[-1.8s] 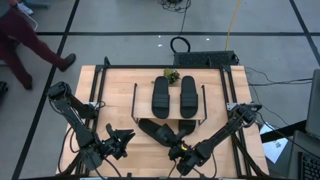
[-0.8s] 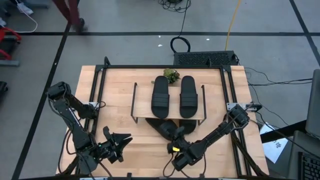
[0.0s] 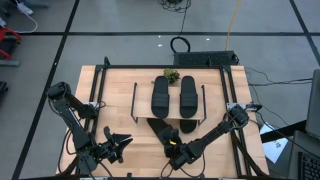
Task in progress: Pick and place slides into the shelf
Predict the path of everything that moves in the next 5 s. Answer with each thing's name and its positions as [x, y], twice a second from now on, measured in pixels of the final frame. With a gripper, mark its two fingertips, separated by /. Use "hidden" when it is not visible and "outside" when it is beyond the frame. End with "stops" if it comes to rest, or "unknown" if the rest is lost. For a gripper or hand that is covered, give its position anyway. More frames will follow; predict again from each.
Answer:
black slide sandal: [162, 132] [164, 134] [164, 134] [164, 132] [163, 130] [163, 130] [163, 130] [163, 130] [160, 131] [157, 130] [153, 123]
robot's left gripper: [131, 136]/[133, 139] [134, 142]/[135, 147] [147, 143]/[147, 147] [159, 145]/[159, 150] [171, 139]/[171, 147] [170, 134]/[171, 148] [169, 129]/[170, 141] [167, 132]/[167, 136] [160, 136]/[160, 136] [158, 131]/[158, 131] [155, 128]/[155, 128]
robot's right gripper: [166, 141]/[166, 139] [165, 146]/[165, 139] [171, 152]/[171, 148] [183, 141]/[183, 141] [189, 136]/[189, 135] [192, 138]/[192, 138] stops

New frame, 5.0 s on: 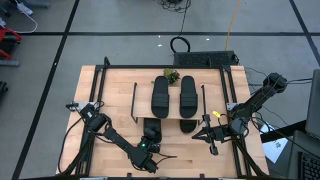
black slide sandal: [153, 123] [149, 120] [149, 119] [149, 118] [151, 119] [154, 120] [156, 118] [157, 115] stops
robot's left gripper: [155, 128]/[155, 128] [150, 125]/[150, 125] [150, 125]/[149, 126] [150, 121]/[150, 124] [153, 123]/[153, 123] [156, 123]/[156, 123] [159, 123]/[159, 123] [159, 120]/[159, 120] [161, 121]/[160, 123] [163, 125]/[161, 129] [176, 140]/[175, 142]

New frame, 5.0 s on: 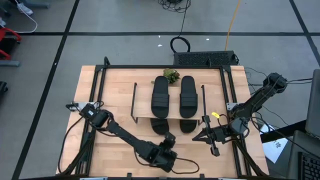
robot's left gripper: [176, 140]/[175, 142] [177, 130]/[177, 130] [172, 130]/[172, 130] [169, 130]/[169, 130] [171, 137]/[171, 137] [135, 129]/[135, 129] [123, 111]/[123, 111] [118, 102]/[118, 102] [118, 99]/[118, 99] [117, 88]/[117, 88] [127, 94]/[127, 94]
robot's right gripper: [192, 140]/[192, 140] [193, 141]/[193, 141] [193, 141]/[193, 141] [193, 141]/[193, 141] [193, 141]/[193, 141] [198, 128]/[198, 128] [209, 109]/[209, 109] [211, 102]/[211, 102] [212, 106]/[212, 106] stops

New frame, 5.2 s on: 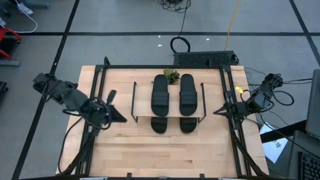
robot's left gripper: [127, 119]/[127, 119] [135, 96]/[135, 96] [127, 95]/[127, 95] [125, 95]/[125, 95] [127, 98]/[127, 98] [127, 99]/[127, 99] [128, 100]/[128, 100] [128, 103]/[128, 103] stops
robot's right gripper: [213, 113]/[213, 113] [214, 106]/[214, 106] [209, 107]/[209, 107] [220, 93]/[220, 93] [212, 100]/[212, 100] [211, 101]/[211, 101] [206, 101]/[206, 101] [204, 108]/[204, 108] [205, 115]/[205, 115] [205, 115]/[205, 115] [204, 112]/[204, 112]

